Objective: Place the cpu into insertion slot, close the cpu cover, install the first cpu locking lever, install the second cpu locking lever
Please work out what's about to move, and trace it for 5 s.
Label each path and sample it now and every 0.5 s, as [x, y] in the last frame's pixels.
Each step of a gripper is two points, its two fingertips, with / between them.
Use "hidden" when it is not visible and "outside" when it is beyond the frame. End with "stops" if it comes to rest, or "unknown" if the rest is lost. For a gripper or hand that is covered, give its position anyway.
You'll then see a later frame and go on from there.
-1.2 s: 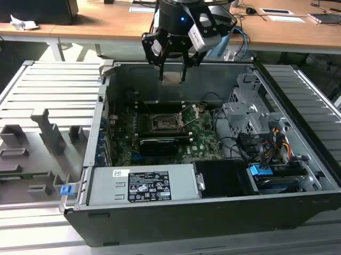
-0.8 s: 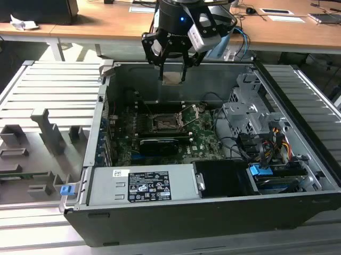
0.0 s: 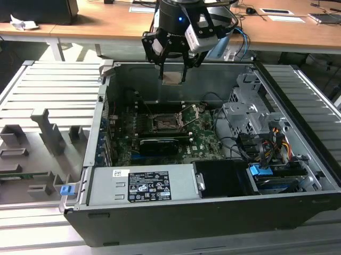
square silver CPU: [172, 78] [172, 79] [172, 79] [173, 79] [173, 80] [173, 81] [173, 81] [173, 82] [173, 83] stops
gripper: [181, 82]/[162, 80] [181, 82]/[162, 80] [182, 83]/[163, 80] [182, 84]/[163, 81] [182, 85]/[164, 81] [182, 86]/[164, 81] [182, 87]/[165, 82] [183, 88]/[166, 82] [183, 89]/[166, 83] [182, 91]/[166, 84] [181, 92]/[166, 85]

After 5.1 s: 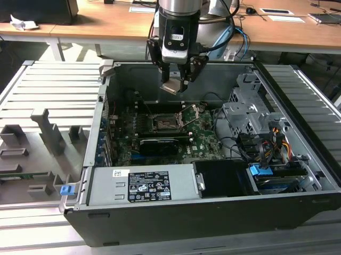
square silver CPU: [173, 86] [173, 87] [173, 88] [173, 88] [173, 89] [173, 90] [173, 91] [173, 93] [174, 95] [174, 97] [173, 100]
gripper: [181, 93]/[166, 85] [181, 94]/[167, 86] [181, 95]/[167, 87] [181, 96]/[168, 87] [180, 97]/[168, 87] [180, 98]/[168, 88] [179, 99]/[169, 89] [179, 101]/[170, 90] [178, 103]/[171, 92] [177, 107]/[172, 95] [176, 110]/[173, 98]

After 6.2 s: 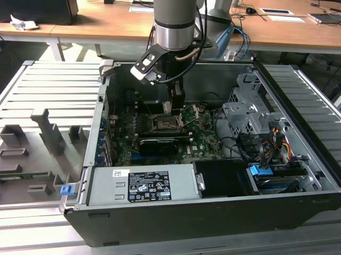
square silver CPU: [173, 107] [171, 110] [170, 112] [168, 114] [168, 115] [167, 115] [167, 116] [167, 117] [167, 117] [167, 119] [166, 120]
gripper: [175, 117]/[172, 105] [174, 119]/[172, 108] [170, 121]/[169, 109] [170, 123]/[168, 111] [169, 125]/[167, 114] [168, 126]/[166, 115] [168, 126]/[166, 115] [168, 125]/[166, 114] [168, 126]/[166, 115] [167, 128]/[166, 117] [167, 129]/[166, 118]

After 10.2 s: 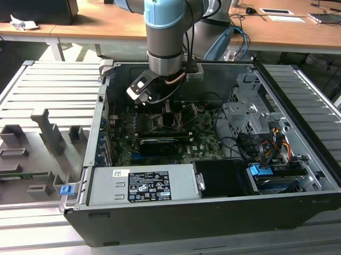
gripper: [167, 130]/[166, 117] [167, 126]/[166, 118] [166, 121]/[166, 121] [167, 120]/[167, 120] [167, 120]/[167, 120] [168, 121]/[168, 120] [169, 121]/[169, 120] [170, 120]/[170, 120] stops

